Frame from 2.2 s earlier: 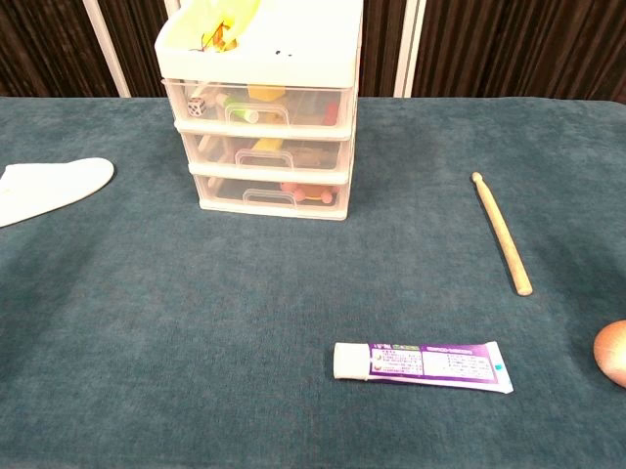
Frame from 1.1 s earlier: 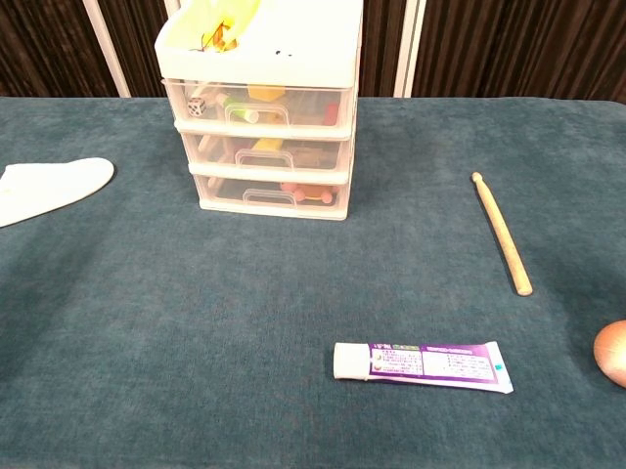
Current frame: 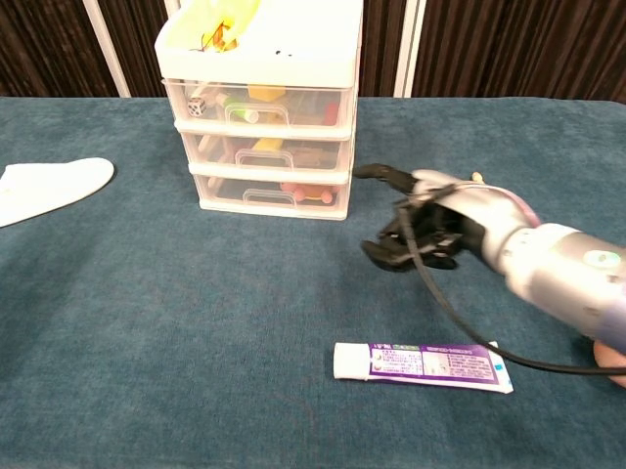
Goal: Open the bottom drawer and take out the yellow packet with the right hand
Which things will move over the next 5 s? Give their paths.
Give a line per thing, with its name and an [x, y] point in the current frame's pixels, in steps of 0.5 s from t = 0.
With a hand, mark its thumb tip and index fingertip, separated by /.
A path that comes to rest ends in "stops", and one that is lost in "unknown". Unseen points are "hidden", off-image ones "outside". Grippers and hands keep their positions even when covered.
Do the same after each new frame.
right robot hand: [364, 244]/[354, 173] [297, 240]/[293, 176] [268, 225]/[273, 167] [250, 218]/[261, 164] [245, 216]/[260, 165] [245, 214]/[260, 164] [242, 213]/[255, 164] [233, 214]/[246, 164] [228, 213]/[241, 164] [224, 211]/[238, 163] [221, 216]/[233, 167]

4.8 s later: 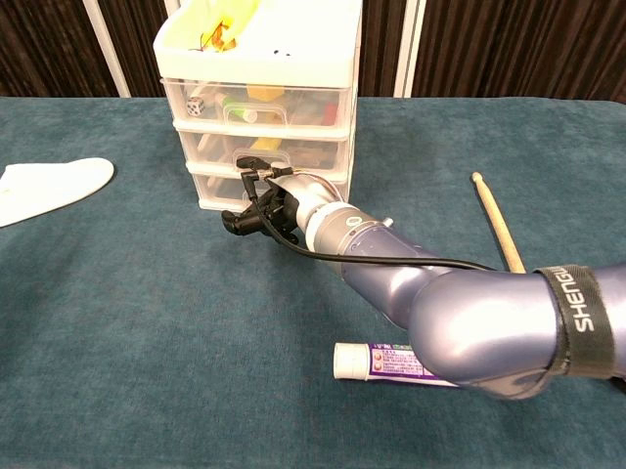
yellow packet: [263, 147] [258, 155] [256, 159] [250, 172] [245, 180] [245, 182] [245, 182] [245, 182] [245, 182] [242, 187] [242, 188]
clear plastic drawer: [269, 136] [262, 144] [257, 152] [252, 163] [248, 171] [247, 173] [247, 173] [247, 173] [247, 173] [246, 178] [245, 180]
yellow toy chick: hidden hidden hidden [262, 142] [258, 148] [257, 149] stops
red plastic toy: hidden hidden hidden [320, 145] [318, 151] [318, 152] [318, 152] [318, 152] [318, 152] [316, 156] [316, 157]
right robot hand: [224, 212]/[238, 163] [218, 223]/[228, 173] [216, 237]/[220, 186] [210, 255]/[212, 201] [212, 275]/[210, 218] [216, 274]/[210, 213] [222, 245]/[210, 177] [233, 236]/[214, 170] [242, 241]/[224, 182] [240, 249]/[220, 197] [238, 249]/[218, 200]

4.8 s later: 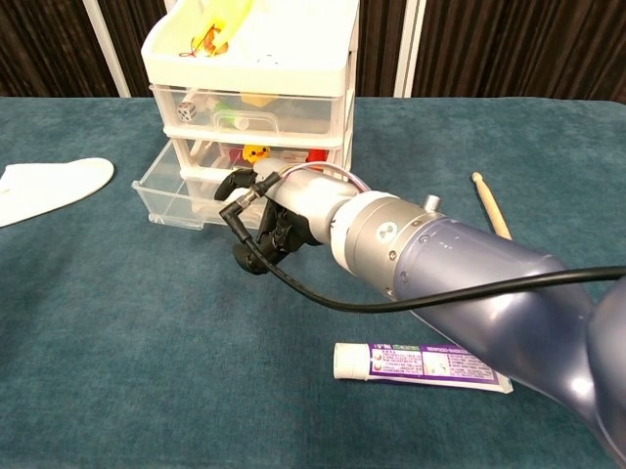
yellow packet: [242, 187] [242, 191] [242, 196] stops
right robot hand: [237, 247]/[218, 197] [240, 251]/[219, 203] [244, 258]/[220, 212] [246, 250]/[222, 208] [240, 220]/[216, 167] [244, 188]/[206, 124] [250, 172]/[194, 110] [251, 181]/[184, 130] [255, 192]/[181, 153] [261, 201]/[185, 170] [267, 207]/[199, 182]

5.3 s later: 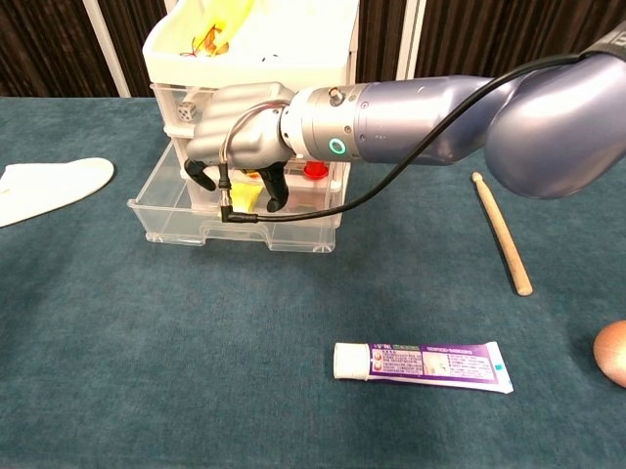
yellow packet: [242, 199] [242, 199] [242, 199] [240, 198] [237, 184] [271, 146] [374, 166] [395, 208] [400, 232] stops
right robot hand: [271, 208]/[212, 189] [260, 209]/[212, 196] [257, 209]/[220, 198] [251, 208]/[223, 200] [249, 196]/[220, 184] [288, 157]/[252, 142] [398, 177]/[350, 162] [409, 218]/[380, 205] [435, 229]/[373, 192] [488, 188]/[425, 134] outside

